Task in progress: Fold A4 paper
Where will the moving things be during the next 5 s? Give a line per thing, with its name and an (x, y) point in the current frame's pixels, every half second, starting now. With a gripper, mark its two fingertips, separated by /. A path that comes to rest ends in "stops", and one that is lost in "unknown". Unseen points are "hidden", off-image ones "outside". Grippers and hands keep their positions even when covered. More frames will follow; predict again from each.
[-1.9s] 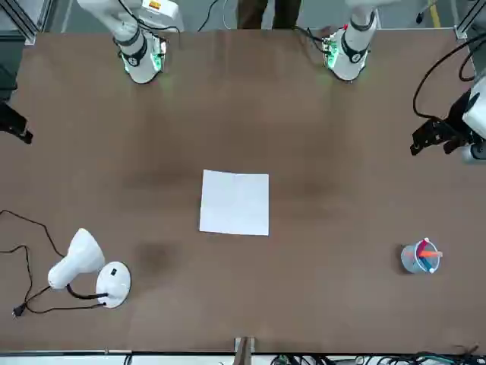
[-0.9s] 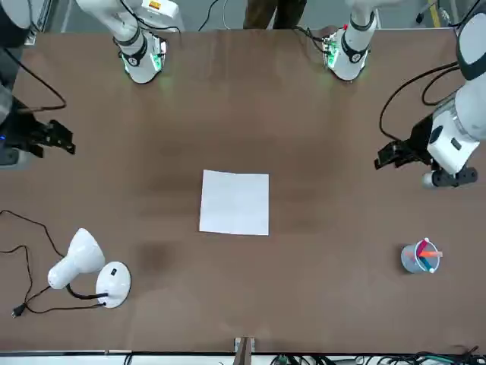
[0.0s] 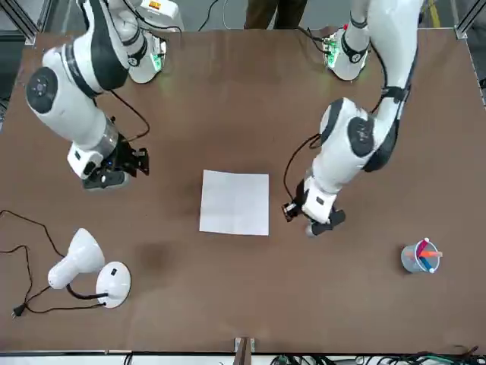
white A4 paper sheet: (235, 203) (235, 203) (235, 203) (235, 203) (235, 203) (236, 203) (238, 203) (241, 202) (244, 201) (248, 200) (249, 201)
left gripper: (147, 175)/(147, 167) (167, 182)/(167, 176) (189, 192)/(190, 186) (194, 192)/(195, 187) (200, 193)/(201, 188) (205, 193)/(206, 188) (210, 192)/(212, 188) (217, 191)/(218, 187) (227, 189)/(229, 185) (238, 187)/(239, 184) (240, 186)/(241, 181)
right gripper: (288, 221)/(285, 214) (264, 222)/(260, 217) (258, 224)/(256, 218) (257, 224)/(254, 219) (255, 224)/(253, 219) (254, 224)/(252, 219) (254, 224)/(252, 219) (254, 224)/(252, 219) (255, 226)/(253, 221) (255, 228)/(253, 223) (261, 231)/(259, 226)

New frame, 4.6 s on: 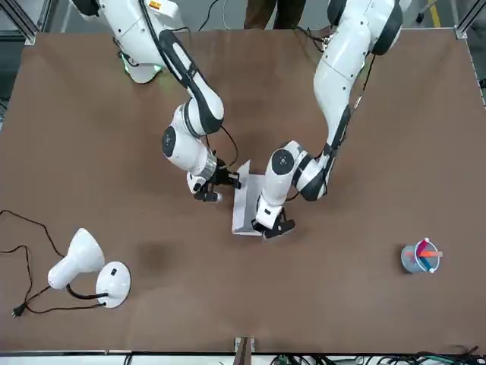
left gripper: (240, 187)/(241, 183) (240, 185)/(241, 181) (241, 183)/(242, 178) (241, 182)/(242, 177) (240, 185)/(242, 179) (241, 190)/(242, 184) (242, 198)/(243, 192) (241, 207)/(242, 202) (240, 216)/(240, 210) (236, 227)/(237, 222) (231, 241)/(232, 235)
right gripper: (255, 229)/(253, 224) (262, 232)/(260, 227) (270, 235)/(268, 230) (278, 240)/(277, 234) (291, 253)/(288, 246) (321, 255)/(318, 248) (362, 251)/(361, 244) (395, 218)/(394, 211) (400, 188)/(398, 180) (400, 174)/(398, 167) (400, 168)/(398, 161)

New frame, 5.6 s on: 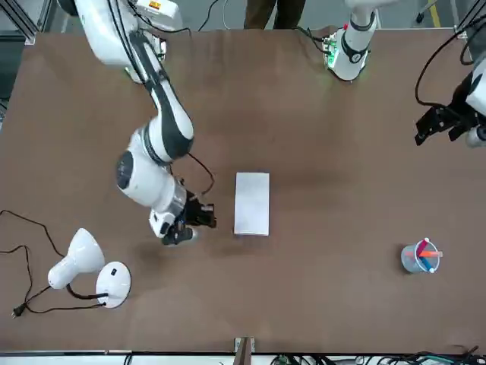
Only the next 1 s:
left gripper: (214, 227)/(216, 221) (153, 181)/(153, 174) (89, 154)/(90, 147)

